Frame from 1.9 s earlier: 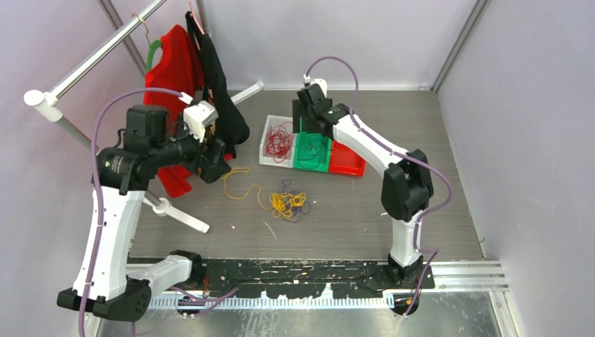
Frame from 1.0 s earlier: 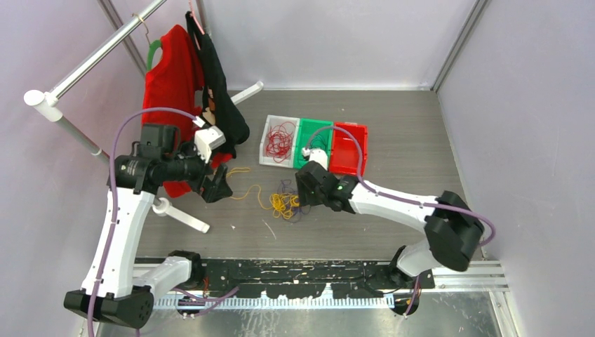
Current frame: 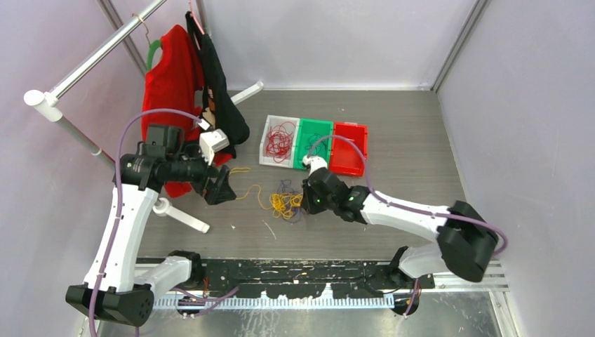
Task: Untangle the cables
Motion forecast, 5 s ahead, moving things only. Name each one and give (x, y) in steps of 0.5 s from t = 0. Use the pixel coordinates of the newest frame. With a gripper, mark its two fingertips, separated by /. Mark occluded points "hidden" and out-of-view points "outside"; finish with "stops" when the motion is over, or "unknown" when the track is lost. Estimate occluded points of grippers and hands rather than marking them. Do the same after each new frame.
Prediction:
purple cable: (289, 199) (289, 199) (289, 199) (288, 197) (275, 185) (264, 189) (261, 195) (261, 197) (259, 195) (258, 198) (255, 190)
purple cable: (294, 209) (294, 209) (294, 208) (292, 207) (278, 193) (267, 196) (263, 200) (263, 201) (262, 200) (261, 202) (260, 196)
robot's left gripper: (220, 175)/(236, 195) (220, 168)/(235, 191) (219, 169)/(234, 192) (219, 169)/(234, 192) (221, 164)/(235, 190) (238, 161)/(249, 186) (249, 168)/(255, 187) (254, 170)/(256, 176) (254, 164)/(256, 167) (254, 171)/(258, 183) (257, 166)/(258, 167)
robot's right gripper: (302, 204)/(302, 204) (299, 202)/(313, 195) (305, 210)/(319, 205) (306, 203)/(306, 203) (283, 168)/(283, 168) (261, 176)/(261, 176) (260, 184)/(260, 184) (257, 184)/(257, 184) (255, 184)/(255, 183) (253, 186)/(253, 186) (252, 188)/(253, 187)

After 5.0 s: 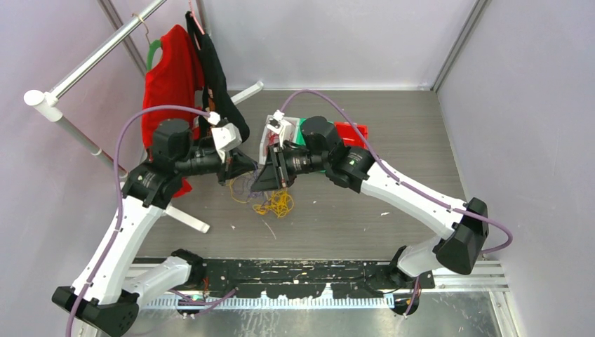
yellow cable: (272, 201) (271, 200) (270, 200) (269, 199) (268, 202) (266, 207) (267, 208) (256, 214) (263, 209) (271, 205) (273, 207)
purple cable: (255, 189) (253, 184) (255, 182) (257, 181) (261, 178) (260, 173) (257, 149) (242, 134) (250, 158) (258, 183) (259, 189)
purple cable: (260, 195) (259, 195) (262, 194) (264, 194) (267, 198) (269, 206) (268, 203) (252, 206) (262, 202) (272, 198) (273, 199)
robot's left gripper: (257, 164)/(258, 165) (254, 162)/(254, 163) (259, 163)/(260, 164) (257, 149)/(258, 150) (261, 142)/(261, 143) (255, 126)/(255, 128) (242, 85)/(243, 87) (235, 69)/(236, 70) (240, 69)/(241, 70) (253, 148)/(255, 153) (258, 170)/(262, 181)
robot's right gripper: (251, 189)/(255, 187) (275, 163)/(284, 157) (252, 177)/(265, 167) (240, 172)/(259, 161) (258, 186)/(275, 179) (276, 198)/(291, 194) (286, 199)/(302, 193) (266, 183)/(280, 167) (247, 188)/(248, 186) (262, 171)/(263, 170) (262, 172)/(262, 172)

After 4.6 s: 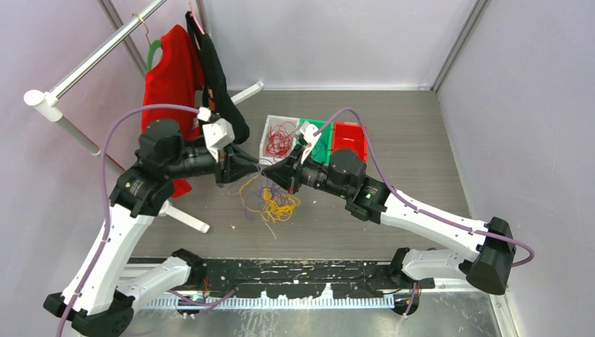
yellow cable: (273, 204) (273, 208) (272, 212) (271, 215) (271, 219) (266, 217) (253, 211) (262, 215) stops
purple cable: (260, 190) (259, 189) (257, 188) (255, 187) (249, 186) (249, 185) (253, 168) (246, 149) (247, 136) (265, 135) (296, 134)
purple cable: (274, 197) (272, 199) (270, 201) (269, 203) (267, 205) (264, 202) (262, 198) (283, 214) (294, 224) stops
robot's left gripper: (259, 161)/(260, 166) (256, 168)/(260, 181) (252, 162)/(255, 172) (253, 155)/(257, 169) (254, 161)/(256, 169) (258, 160)/(258, 161) (259, 138)/(259, 140) (252, 112)/(252, 114) (245, 85)/(246, 87) (274, 109)/(274, 110) (307, 109)/(307, 110)
robot's right gripper: (262, 171)/(263, 170) (262, 173)/(262, 173) (262, 177)/(263, 176) (258, 182)/(259, 181) (255, 185)/(255, 185) (251, 185)/(252, 182) (243, 185)/(245, 183) (261, 191)/(262, 190) (274, 204)/(284, 197) (306, 161)/(325, 156) (337, 152)/(360, 155)

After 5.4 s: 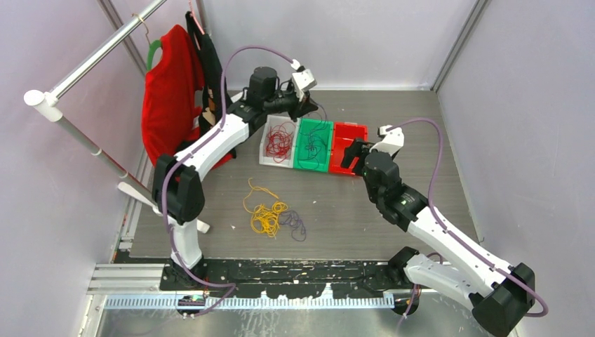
purple cable: (315, 133) (314, 142) (313, 149) (312, 148) (312, 146) (312, 146) (312, 146) hidden hidden hidden hidden
purple cable: (293, 224) (293, 224) (293, 224) (293, 224) (293, 224) (295, 223) (287, 205) (278, 187) (270, 171) (267, 165) (257, 149)
robot's left gripper: (318, 106)/(318, 107) (319, 122)/(320, 123) (308, 127)/(313, 139) (300, 110)/(310, 132) (248, 136)/(263, 157) (237, 161)/(253, 181) (238, 170)/(252, 191) (245, 183)/(253, 211) (259, 169)/(267, 191) (272, 170)/(272, 170) (260, 135)/(261, 136)
robot's right gripper: (347, 148)/(370, 153) (352, 150)/(375, 155) (351, 154)/(374, 158) (340, 150)/(364, 153) (296, 214)/(315, 205) (302, 227)/(304, 226) (292, 204)/(293, 203) (282, 176)/(282, 175) (268, 149)/(268, 148) (265, 136)/(265, 136) (272, 165)/(285, 153)

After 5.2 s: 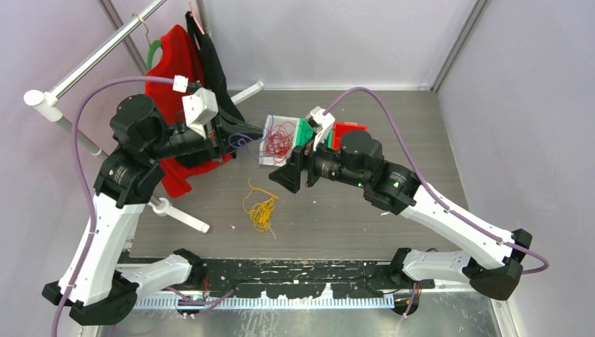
purple cable: (249, 140) (290, 125) (320, 112) (321, 125) (314, 143) stops
robot's left gripper: (263, 131)/(263, 132) (287, 130)/(288, 131) (317, 119)/(317, 119) (324, 126)/(324, 126) (307, 136)/(308, 137) (305, 137)/(314, 150) (280, 123)/(294, 140) (224, 157)/(243, 173) (210, 172)/(230, 189) (208, 176)/(228, 194) (225, 172)/(242, 192)
robot's right gripper: (270, 174)/(286, 160) (313, 168)/(335, 163) (355, 174)/(377, 176) (365, 172)/(387, 177) (367, 172)/(389, 177) (367, 171)/(388, 176) (340, 169)/(363, 170) (276, 193)/(289, 184) (267, 194)/(271, 190) (268, 183)/(268, 183) (254, 145)/(254, 145)

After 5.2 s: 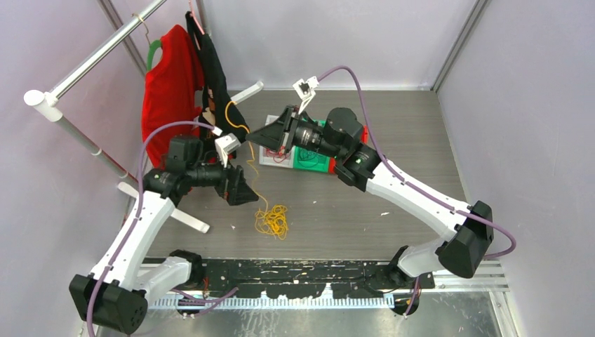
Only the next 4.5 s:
yellow cable: (264, 198) (266, 199) (268, 200) (255, 190) (242, 180) (250, 166) (240, 175) (241, 171) (241, 166) (240, 188)
robot's left gripper: (246, 181)/(258, 196) (261, 174)/(264, 177) (260, 166)/(260, 166) (250, 150)/(251, 151) (245, 135)/(246, 136) (243, 117)/(243, 118) (234, 109)/(234, 110) stops
robot's right gripper: (246, 136)/(246, 136) (247, 121)/(247, 121) (262, 147)/(268, 142) (251, 192)/(262, 180) (247, 190)/(255, 183) (265, 193)/(271, 189) (282, 205)/(298, 196) (269, 225)/(282, 208) (266, 219)/(278, 202) (270, 215)/(283, 199)

